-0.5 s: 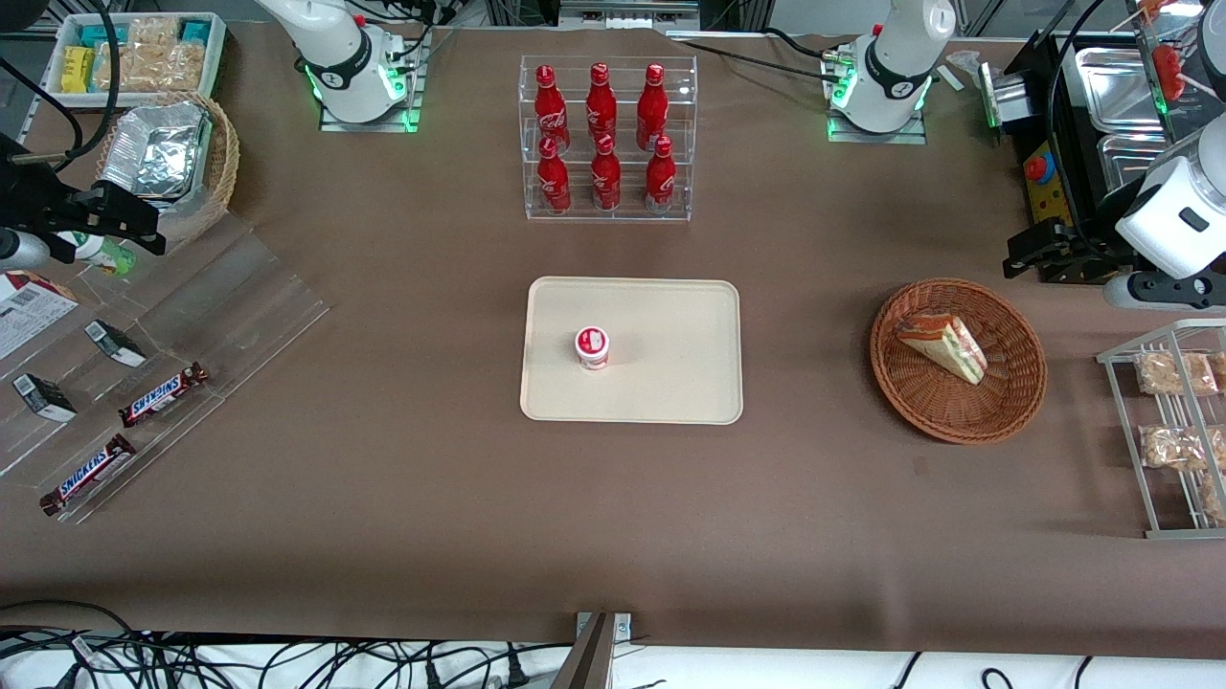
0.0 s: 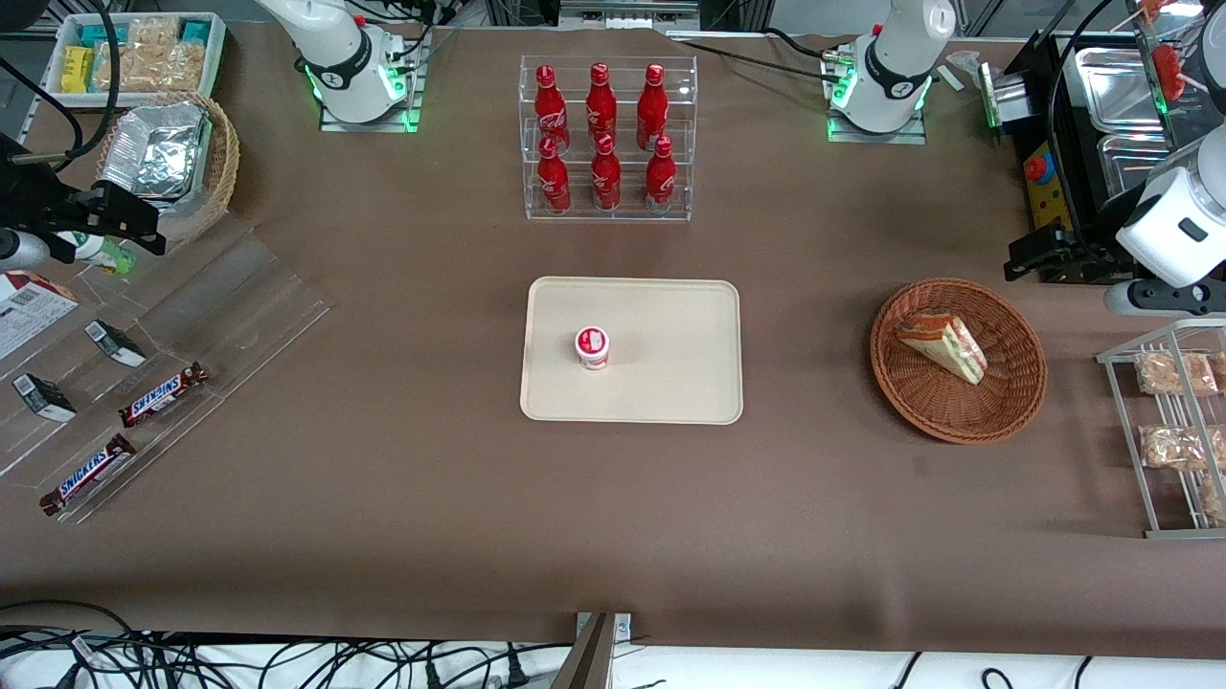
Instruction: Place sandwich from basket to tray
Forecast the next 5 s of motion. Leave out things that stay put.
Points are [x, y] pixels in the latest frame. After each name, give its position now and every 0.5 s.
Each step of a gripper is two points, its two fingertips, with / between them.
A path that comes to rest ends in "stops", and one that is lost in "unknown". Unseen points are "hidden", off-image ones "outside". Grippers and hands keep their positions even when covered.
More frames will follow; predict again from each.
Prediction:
wrapped triangular sandwich: [944, 346] [944, 346] [944, 346] [944, 346] [944, 346] [944, 346] [944, 346] [948, 344] [952, 340] [957, 335] [860, 321]
gripper: [1008, 274]/[1081, 276] [995, 317]/[1056, 299] [975, 344]/[1023, 312] [952, 346]/[990, 310] [942, 353]/[973, 316] [927, 359]/[957, 323] [936, 352]/[949, 335] [960, 340]/[968, 332] [979, 332]/[989, 325] [963, 318]/[975, 314] [852, 295]/[866, 294]

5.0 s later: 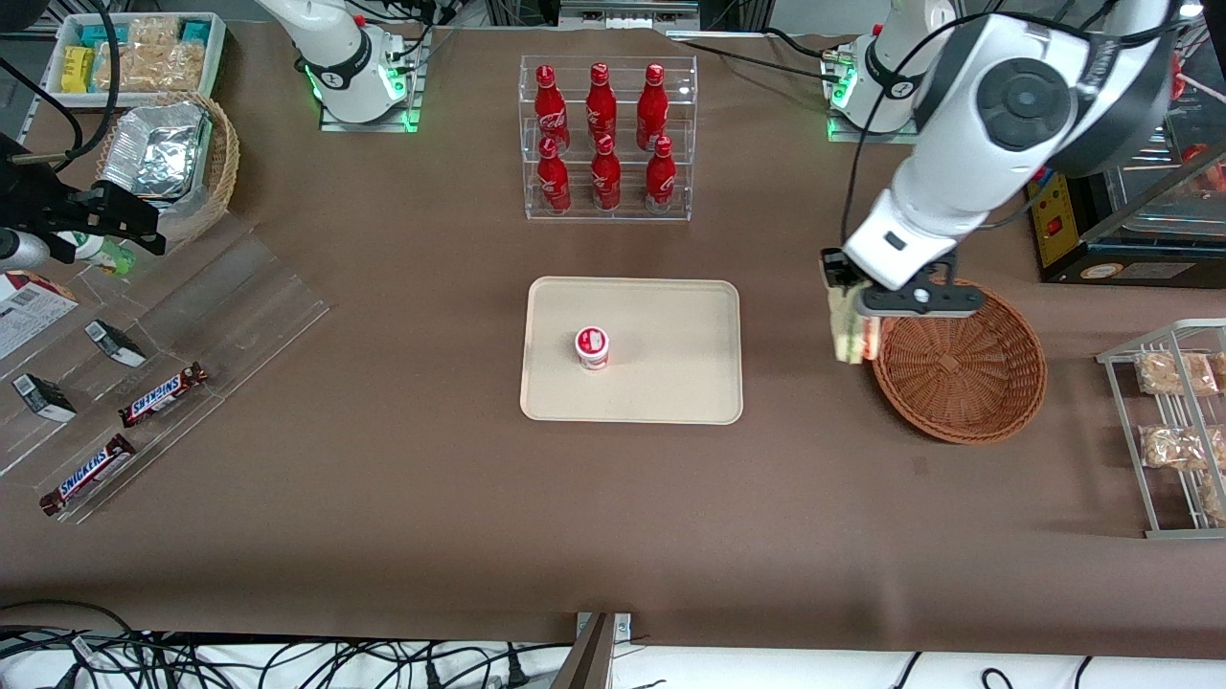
wrapped triangular sandwich: [850, 320] [795, 326] [739, 332] [684, 339] stops
gripper: [844, 293]/[858, 293] [755, 294]/[768, 295] [694, 318]/[706, 319] [678, 329]/[689, 329] [679, 329]/[690, 329] [680, 328]/[690, 328] [668, 335]/[704, 335] [689, 356]/[743, 345] [765, 393]/[822, 369] [807, 403]/[861, 373] [835, 391]/[892, 361]

